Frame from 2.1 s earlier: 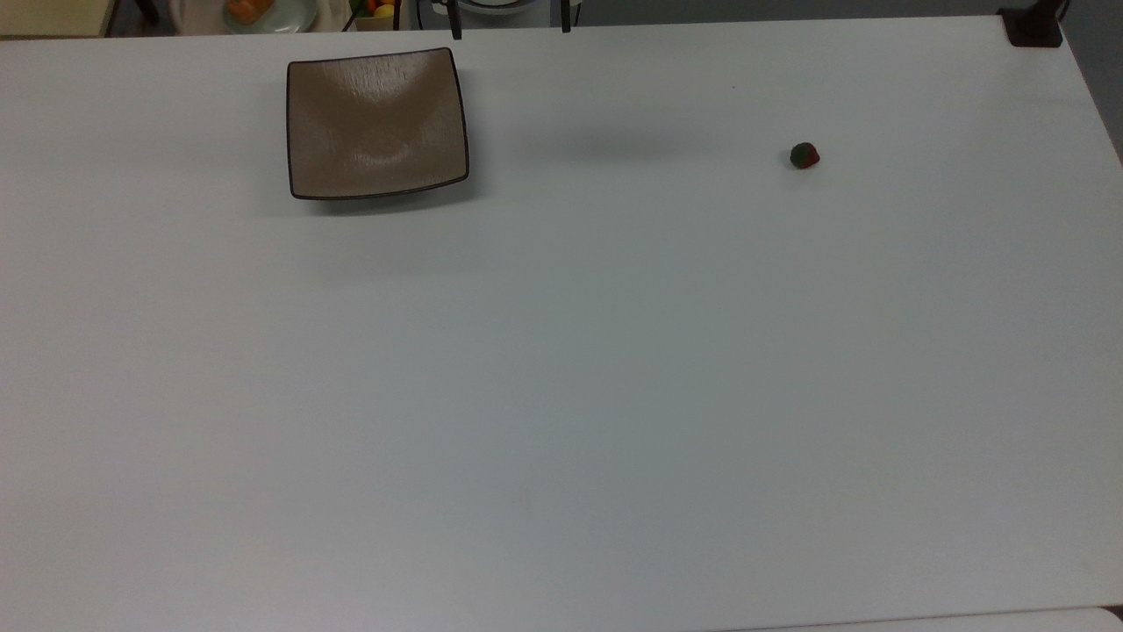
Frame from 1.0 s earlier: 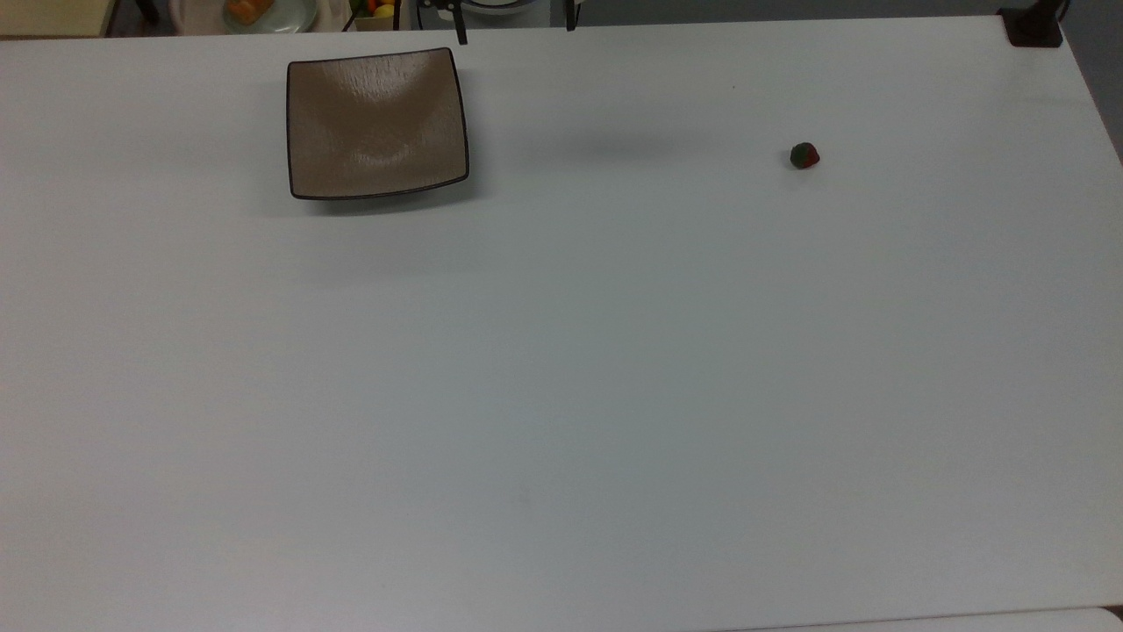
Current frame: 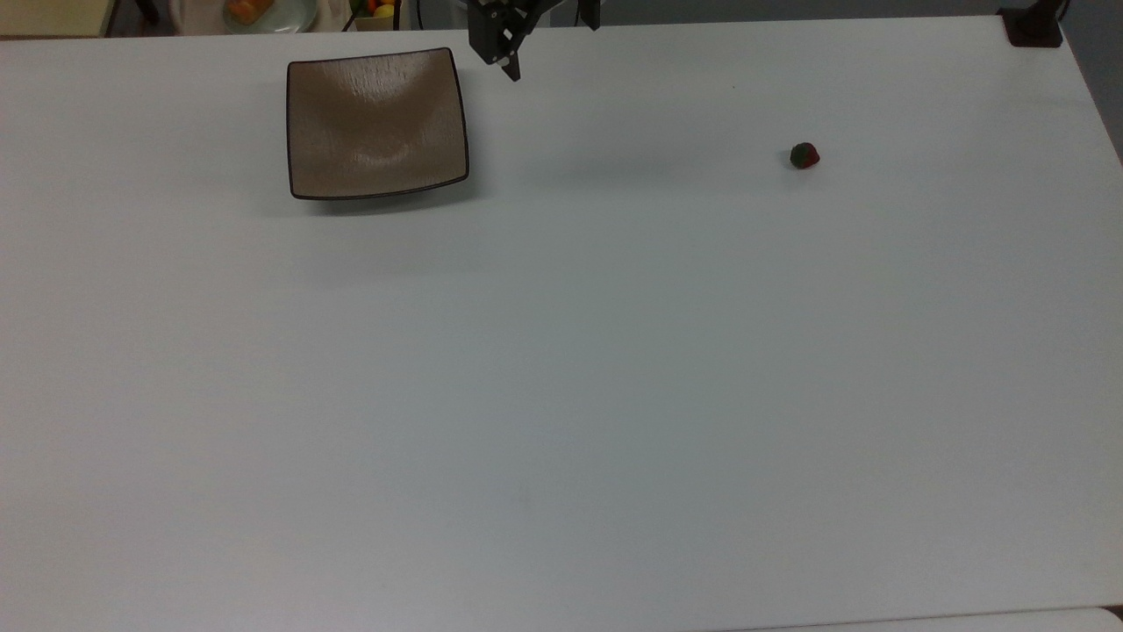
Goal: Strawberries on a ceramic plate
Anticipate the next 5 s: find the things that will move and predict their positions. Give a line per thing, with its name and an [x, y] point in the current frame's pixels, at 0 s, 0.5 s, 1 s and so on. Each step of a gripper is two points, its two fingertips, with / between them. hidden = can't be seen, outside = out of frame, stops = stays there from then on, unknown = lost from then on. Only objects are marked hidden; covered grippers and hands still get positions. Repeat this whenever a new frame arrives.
gripper: [513, 72]/[586, 27] [582, 59]/[651, 14] [702, 23]/outside [765, 44]/[835, 11] [794, 91]/[862, 60] [787, 127]/[848, 97] [781, 154]/[839, 123] [782, 164]/[835, 135] [790, 167]/[827, 145] [798, 164]/[818, 152] [788, 166]/[808, 154]

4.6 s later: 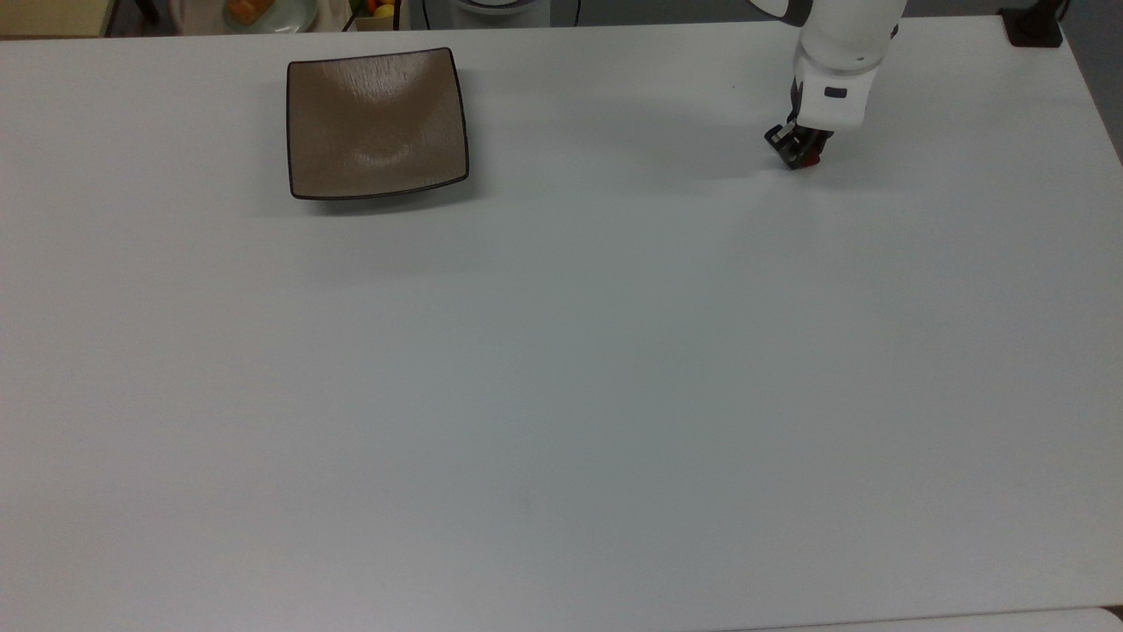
red strawberry: [805, 154] [781, 141] [695, 88] [591, 49] [459, 48] [394, 71] [393, 111] [395, 135] stops
gripper: [797, 165]/[817, 153] [774, 157]/[796, 146] [700, 105]/[727, 96] [566, 50]/[595, 39] [435, 56]/[466, 47] [370, 72]/[398, 64] [381, 119]/[406, 111] [385, 144]/[408, 136] [356, 144]/[414, 127] [329, 95]/[409, 79] [377, 25]/[475, 18]

